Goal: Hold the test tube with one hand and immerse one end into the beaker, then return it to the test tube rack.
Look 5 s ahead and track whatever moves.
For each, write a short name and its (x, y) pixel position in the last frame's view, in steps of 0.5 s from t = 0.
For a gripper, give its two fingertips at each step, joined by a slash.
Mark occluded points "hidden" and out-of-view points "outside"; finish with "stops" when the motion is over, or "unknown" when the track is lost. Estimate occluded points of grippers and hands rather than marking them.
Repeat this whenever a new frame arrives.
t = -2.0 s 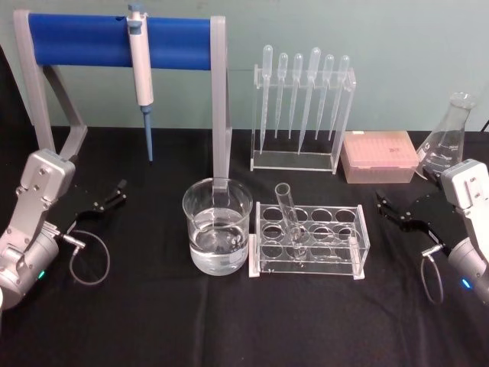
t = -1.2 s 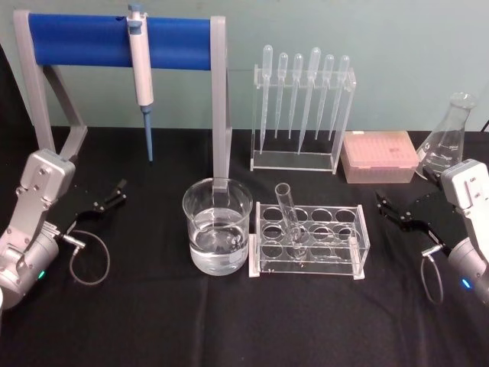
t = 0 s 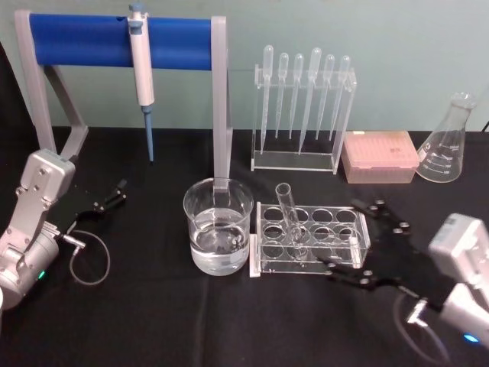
glass test tube: (292, 227) (292, 227) (292, 227) (294, 218) (300, 196) (307, 174) (313, 168) stops
robot's right gripper: (318, 257)/(352, 209) (264, 237)/(298, 191) (262, 220)/(288, 189) (274, 206)/(284, 195) (286, 178)/(295, 170) (294, 145)/(303, 137) (300, 142)/(309, 135) stops

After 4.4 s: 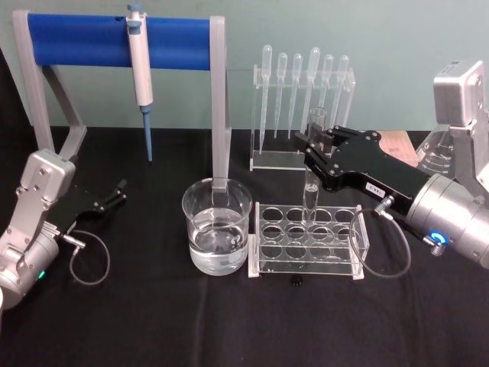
glass test tube: (313, 168) (313, 168) (313, 168) (313, 168) (313, 168) (313, 168) (313, 168) (313, 168) (259, 153) (227, 166) (226, 203)
robot's right gripper: (299, 143)/(309, 135) (299, 143)/(309, 135) (299, 143)/(309, 135) (299, 143)/(309, 135) (299, 143)/(309, 135) (299, 143)/(309, 135) (299, 143)/(309, 135) (299, 143)/(309, 135) (249, 111)/(259, 103) (209, 145)/(217, 138) (210, 185)/(218, 178)

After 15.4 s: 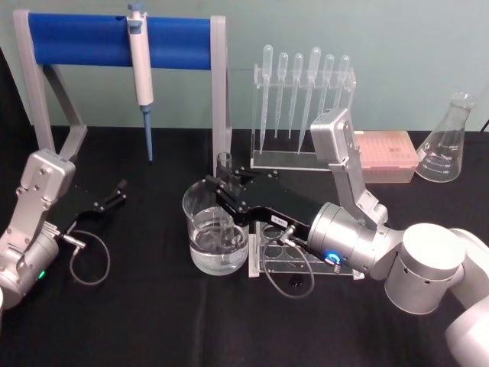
glass test tube: (226, 204) (226, 200) (229, 182) (248, 128) (275, 153) (301, 178) (295, 197) (292, 211) (291, 216) stops
robot's right gripper: (210, 185)/(218, 177) (210, 185)/(218, 177) (209, 162)/(217, 154) (246, 86)/(256, 77) (293, 132)/(302, 125) (287, 155)/(296, 148) (279, 175)/(288, 167) (274, 188)/(282, 180) (275, 212)/(299, 189) (347, 213)/(389, 186) (374, 187)/(419, 171)

